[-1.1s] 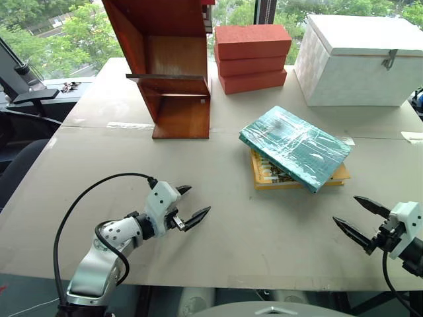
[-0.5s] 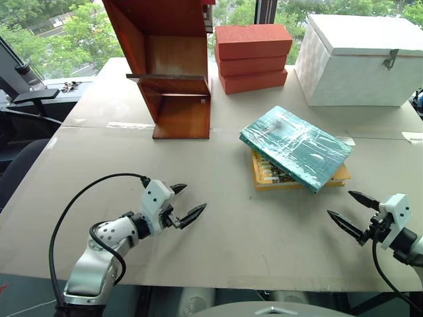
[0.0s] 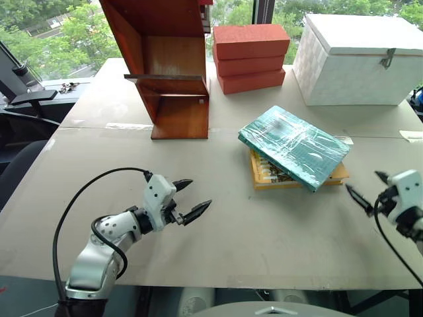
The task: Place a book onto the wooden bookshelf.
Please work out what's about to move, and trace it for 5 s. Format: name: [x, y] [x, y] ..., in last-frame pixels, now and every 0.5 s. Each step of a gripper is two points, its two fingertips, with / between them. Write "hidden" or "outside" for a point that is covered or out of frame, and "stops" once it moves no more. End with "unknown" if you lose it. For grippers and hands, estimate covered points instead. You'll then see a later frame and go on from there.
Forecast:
teal plastic-wrapped book: [293, 147] [293, 147] [283, 152] [273, 157] [273, 157] [273, 155] [273, 145] [273, 151] [273, 161] [272, 161] [274, 146]
left gripper: [193, 180]/[211, 200] [198, 146]/[208, 178] [192, 151]/[201, 183] [192, 153]/[202, 181] [218, 161]/[229, 167] [248, 171]/[252, 166] [249, 163]/[253, 158] [249, 169]/[253, 164] [249, 175]/[253, 169] [247, 173]/[250, 166] [244, 159]/[247, 155]
right gripper: [375, 172]/[346, 184] [370, 116]/[358, 129] [333, 136]/[327, 142] [313, 152]/[310, 153] [339, 153]/[332, 170] [361, 166]/[349, 197] [371, 162]/[355, 193] [366, 155]/[350, 185] [363, 156]/[347, 185] [365, 158]/[348, 187] [368, 153]/[350, 182]

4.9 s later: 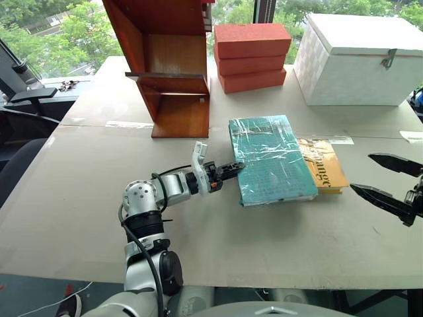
teal plastic-wrapped book: [271, 159] [285, 96] [245, 81] [205, 66] [178, 60] [182, 65] [183, 65] [186, 63] [180, 58] [177, 60] [179, 67]
left gripper: [242, 169]/[245, 165] [252, 121]/[256, 116] [204, 97]/[204, 89] [156, 73]/[151, 62] [126, 61]/[118, 49] [134, 67]/[123, 51] [141, 69]/[133, 52] [140, 66]/[132, 54] [136, 64]/[129, 53] [138, 68]/[124, 55] [151, 87]/[149, 81]
right gripper: [368, 155]/[350, 184] [372, 143]/[353, 172] [367, 119]/[352, 144] [361, 95]/[352, 117] [356, 83]/[350, 103] [356, 89]/[348, 107] [356, 89]/[349, 107] [357, 90]/[348, 109] [357, 89]/[348, 108] [357, 89]/[348, 108] [356, 95]/[346, 113]

